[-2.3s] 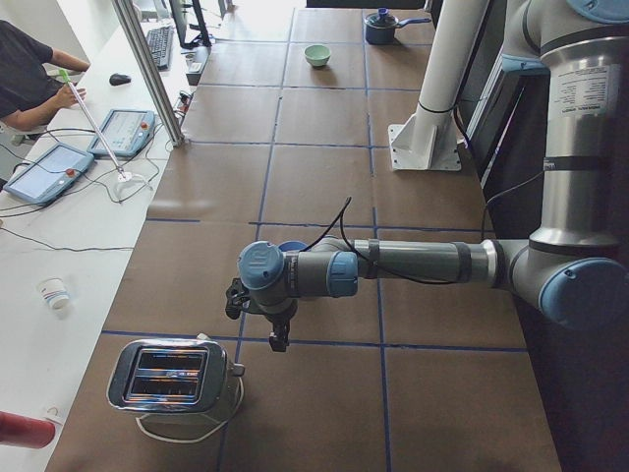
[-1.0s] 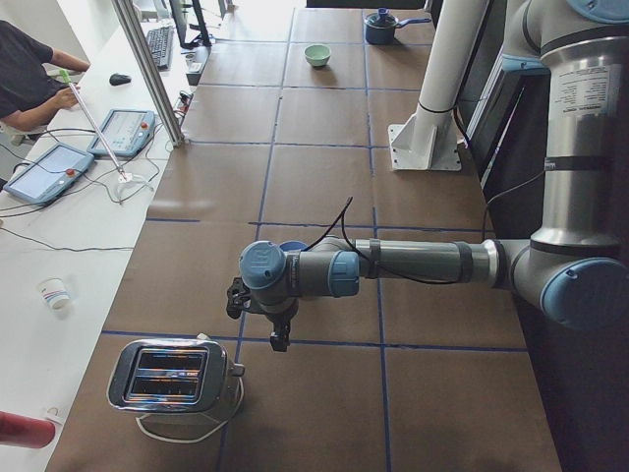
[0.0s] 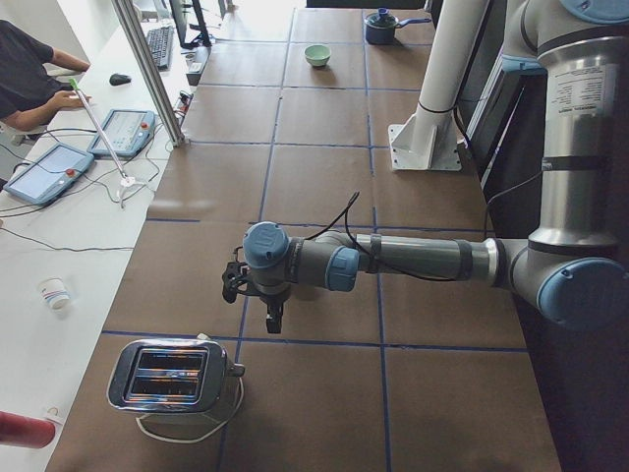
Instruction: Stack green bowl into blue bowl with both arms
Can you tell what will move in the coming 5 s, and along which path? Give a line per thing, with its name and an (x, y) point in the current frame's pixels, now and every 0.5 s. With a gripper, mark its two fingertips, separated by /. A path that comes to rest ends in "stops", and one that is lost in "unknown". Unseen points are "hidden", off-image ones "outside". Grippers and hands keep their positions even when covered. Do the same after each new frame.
blue bowl: hidden (292, 261) (292, 261) (289, 240) (285, 219) (283, 196) (289, 163) (294, 133) (299, 137) stops
robot's left gripper: (278, 325)/(281, 291) (284, 291)/(283, 262) (297, 289)/(296, 263) (300, 290)/(299, 270) (306, 268)/(306, 266) (289, 205)/(289, 203) (294, 155)/(293, 154) (304, 145)/(304, 144) (309, 148)/(306, 140) (303, 147)/(296, 129) (302, 145)/(296, 127)
robot's right gripper: outside outside outside outside outside outside outside outside outside outside (310, 12)/(312, 6)

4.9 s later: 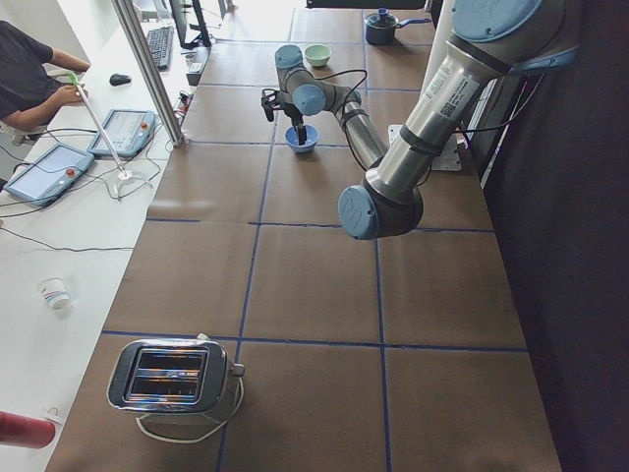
green bowl: (317, 56) (317, 56) (317, 56) (317, 56) (317, 56) (315, 55) (308, 51) (301, 50) (296, 70) (290, 90) (288, 108)
robot's left gripper: (302, 144)/(295, 126) (303, 149)/(298, 130) (303, 151)/(297, 131) (300, 154)/(296, 134) (300, 155)/(296, 135) (300, 155)/(296, 136) (300, 156)/(296, 136) (299, 159)/(295, 140) (278, 188)/(282, 168) (257, 238)/(270, 215) (256, 273)/(271, 248)
robot's right gripper: (310, 7)/(312, 2) (313, 27)/(315, 22) (317, 45)/(319, 38) (318, 55)/(320, 49) (318, 54)/(320, 50) (319, 52)/(320, 50) (317, 50)/(317, 49) (302, 47)/(302, 47) (284, 57)/(284, 57) (281, 84)/(281, 84) (291, 106)/(292, 106)

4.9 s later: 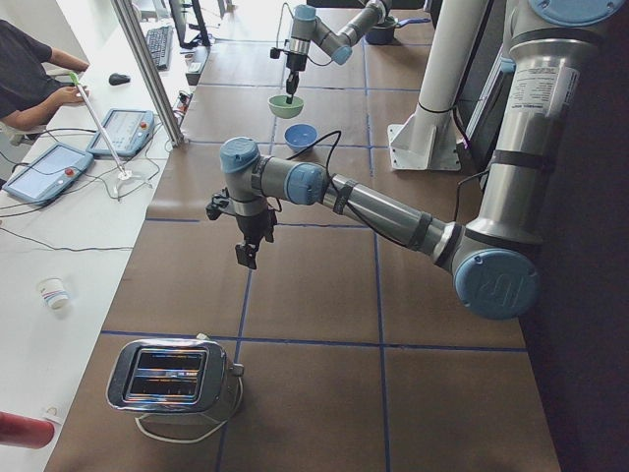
green bowl: (286, 106) (294, 115) (302, 124) (302, 128) (302, 133) stops
robot's left gripper: (255, 267)/(271, 243) (257, 288)/(271, 261) (256, 292)/(269, 265) (255, 293)/(268, 266) (254, 293)/(268, 266) (253, 303)/(265, 273) (256, 316)/(264, 283) (269, 345)/(275, 308) (278, 352)/(284, 316) (280, 355)/(285, 318) (286, 360)/(291, 323)
robot's right gripper: (289, 103)/(289, 103) (298, 114)/(299, 114) (303, 119)/(303, 119) (302, 120)/(304, 118) (298, 111)/(302, 106) (289, 85)/(291, 77) (286, 48)/(284, 40) (294, 26)/(291, 17) (304, 8)/(301, 1) (312, 7)/(311, 0) (316, 5)/outside

